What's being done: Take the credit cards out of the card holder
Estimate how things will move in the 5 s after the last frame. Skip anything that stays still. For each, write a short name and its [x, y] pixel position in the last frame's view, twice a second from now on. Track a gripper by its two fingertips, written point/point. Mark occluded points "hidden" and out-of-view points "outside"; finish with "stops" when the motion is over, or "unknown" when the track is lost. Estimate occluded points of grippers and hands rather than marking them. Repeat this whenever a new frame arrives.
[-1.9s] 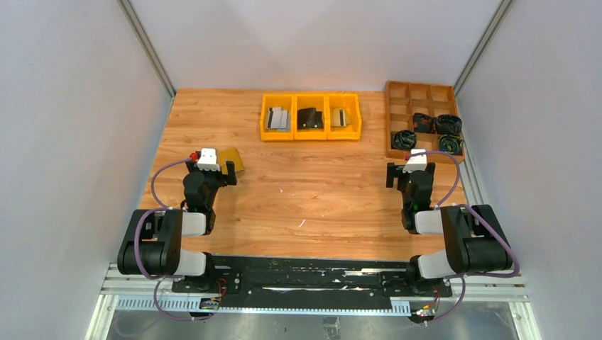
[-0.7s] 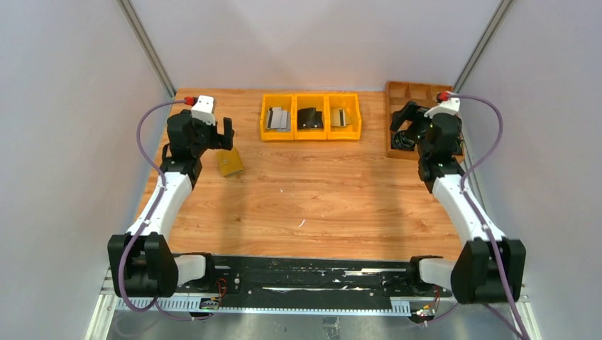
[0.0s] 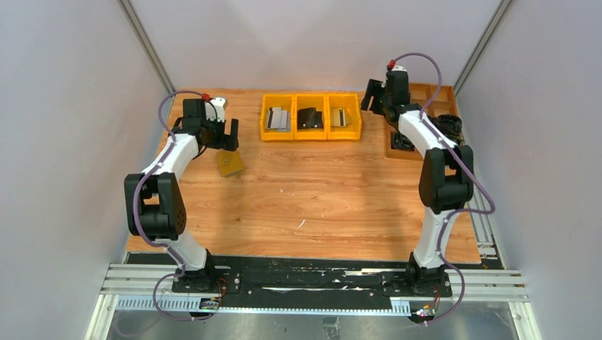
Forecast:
mustard-yellow card holder: [229, 162] [229, 162] [229, 162] [229, 162] [229, 162] [231, 164] [239, 179] [249, 183] [261, 183] [269, 184] [272, 187]
yellow three-compartment bin: [310, 116] [310, 116] [316, 131] [319, 143] [322, 148] stops
robot's left gripper: [215, 140]/[238, 144] [214, 141]/[237, 147] [216, 137]/[237, 144] [216, 149]/[236, 159] [214, 144]/[233, 154] [220, 147]/[233, 154] [229, 166]/[231, 167] [238, 172]/[238, 172] [256, 176]/[256, 176] [262, 173]/[262, 173] [258, 170]/[265, 191]
robot's right gripper: [362, 103]/[380, 107] [353, 115]/[361, 116] [364, 136]/[366, 136] [368, 149]/[370, 149] [364, 147]/[383, 144] [339, 136]/[362, 130] [314, 148]/[335, 141] [275, 181]/[291, 169] [263, 186]/[274, 171] [274, 198]/[275, 190] [277, 192]/[277, 191]

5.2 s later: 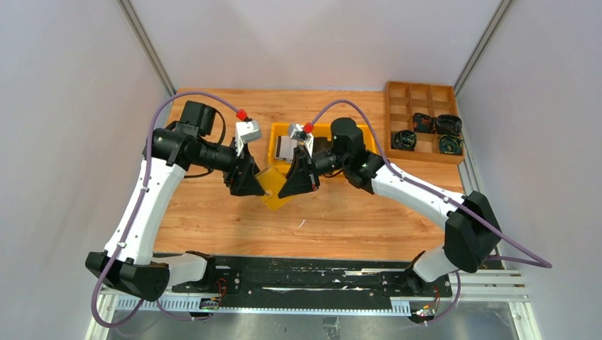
mustard-yellow card holder: [274, 188] [274, 190] [272, 160] [272, 144] [269, 141] [265, 139] [263, 137] [263, 132] [264, 127] [267, 122] [270, 116]
robot's left gripper: [261, 175]/[265, 193] [266, 185]/[266, 186] [264, 159]/[264, 160] [267, 144]/[267, 144] [265, 142]/[265, 142] [260, 139]/[260, 139] [257, 138]/[257, 138] [255, 134]/[255, 134] [257, 127]/[257, 126] [256, 128]/[256, 128] [257, 117]/[257, 117]
robot's right gripper: [278, 194]/[278, 193] [280, 197]/[278, 193] [280, 156]/[297, 148] [267, 157]/[278, 154] [268, 144]/[276, 143] [262, 140]/[273, 139] [261, 142]/[270, 142] [258, 140]/[267, 140] [264, 134]/[265, 135] [264, 149]/[264, 149] [278, 160]/[291, 154]

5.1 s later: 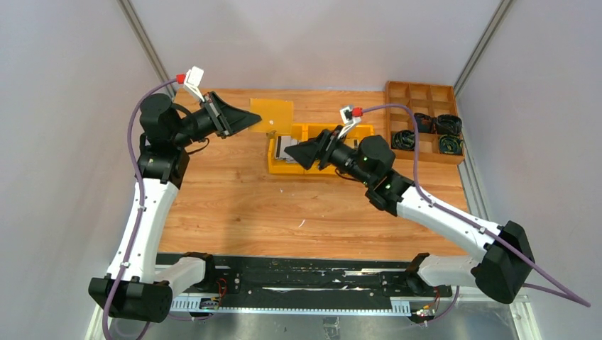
mustard-yellow card holder: [271, 116] [275, 133] [270, 139] [267, 141] [268, 140] [268, 141] [256, 151] [249, 166] [254, 187] [242, 202] [250, 203]
robot's left gripper: [259, 117]/[259, 117] [262, 133]/[262, 133] [261, 144]/[266, 148] [271, 160]/[272, 161] [271, 166]/[271, 167] [269, 166]/[269, 166] [261, 167]/[261, 167] [247, 166]/[247, 166] [247, 190]/[247, 190] [233, 187]/[233, 187] [234, 183]/[234, 183]
robot's right gripper: [284, 151]/[296, 147] [280, 141]/[283, 137] [278, 137]/[278, 137] [274, 135]/[275, 135] [275, 134]/[276, 134] [277, 136]/[277, 136] [273, 134]/[274, 138] [287, 141]/[302, 138] [283, 163]/[293, 148] [276, 200]/[274, 171] [251, 217]/[251, 187]

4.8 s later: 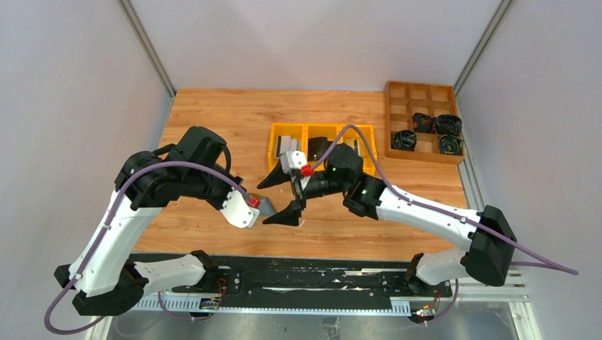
mustard-yellow card holder: [256, 204] [244, 202] [256, 196] [264, 189] [264, 191] [271, 174] [278, 163] [284, 153] [285, 152] [284, 154] [283, 156]
robot's left gripper: [235, 185]/[235, 185] [233, 182]/[233, 182] [244, 160]/[236, 197] [241, 167]/[243, 205] [260, 177]/[261, 186] [269, 169]/[269, 169] [275, 153]/[275, 153] stops
robot's right gripper: [263, 220]/[258, 188] [248, 197]/[248, 194] [259, 185]/[259, 185] [279, 179]/[279, 179] [280, 182]/[280, 182] [283, 191]/[283, 169] [295, 200]/[293, 179] [293, 187]/[293, 179] [293, 180]/[293, 170] [295, 191]/[294, 182] [297, 187]/[296, 176]

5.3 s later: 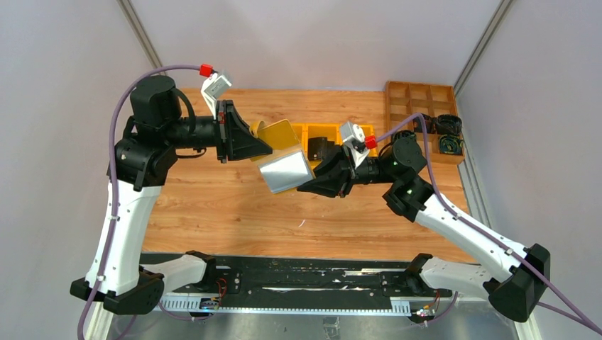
mustard-yellow card holder: [281, 157] [278, 152] [277, 151] [276, 153] [268, 157] [262, 159] [263, 157] [265, 160] [267, 166] [267, 161] [273, 161]
robot's left gripper: [272, 150]/[272, 150] [271, 148]/[271, 148] [270, 146]/[270, 146] [271, 150]/[271, 151] [245, 138]/[261, 168] [253, 145]/[269, 177] [240, 131]/[262, 159] [239, 132]/[248, 143] [255, 152]/[261, 165] [261, 156]/[261, 156] [268, 157]/[268, 158]
robot's right gripper: [297, 187]/[297, 182] [294, 176]/[294, 173] [287, 159]/[287, 155] [283, 148]/[283, 146] [276, 132]/[276, 131] [266, 151]/[266, 151] [267, 146]/[267, 146] [271, 150]/[271, 150] [271, 160]/[271, 160] [284, 174]/[287, 165] [297, 176]/[298, 173]

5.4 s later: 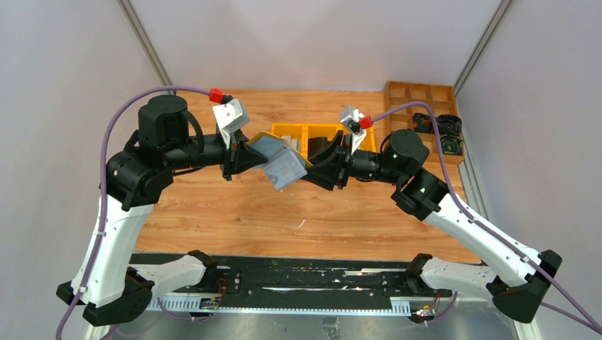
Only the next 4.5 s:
robot's left gripper: [268, 159]/[268, 159] [267, 159]/[267, 160] [267, 158]/[267, 159] [266, 158]/[266, 158] [265, 158]/[265, 159] [264, 158]/[264, 158] [266, 162]/[266, 162] [256, 148]/[261, 163] [269, 163]/[272, 180] [267, 171]/[268, 179]
robot's right gripper: [297, 173]/[299, 165] [299, 190]/[298, 181] [295, 177]/[295, 175] [293, 164]/[295, 160] [288, 159]/[292, 150] [267, 177]/[271, 163] [269, 156]/[271, 152] [281, 158]/[281, 158] stops

